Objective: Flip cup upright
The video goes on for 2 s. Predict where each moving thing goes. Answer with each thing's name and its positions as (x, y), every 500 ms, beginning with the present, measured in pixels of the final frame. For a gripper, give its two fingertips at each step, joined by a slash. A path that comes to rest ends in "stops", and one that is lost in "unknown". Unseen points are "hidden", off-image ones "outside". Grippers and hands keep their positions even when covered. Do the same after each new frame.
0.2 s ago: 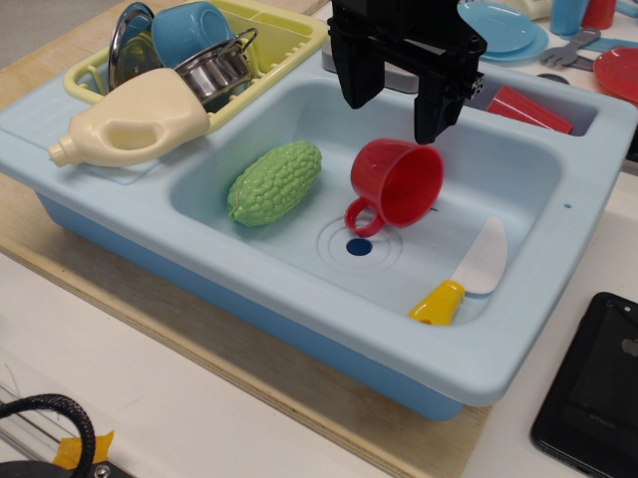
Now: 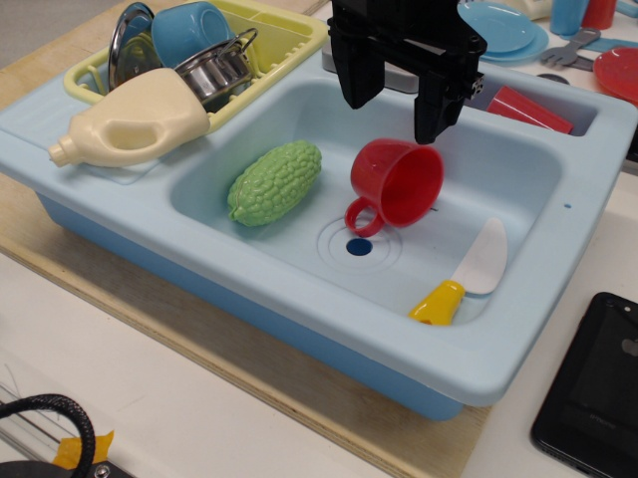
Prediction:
red mug: (395, 185) (394, 185) (392, 185) (391, 181) (389, 167)
black gripper: (356, 106)/(424, 142) (350, 144)/(420, 183) (347, 164)/(416, 203) (347, 159)/(407, 193) (344, 161)/(390, 186)

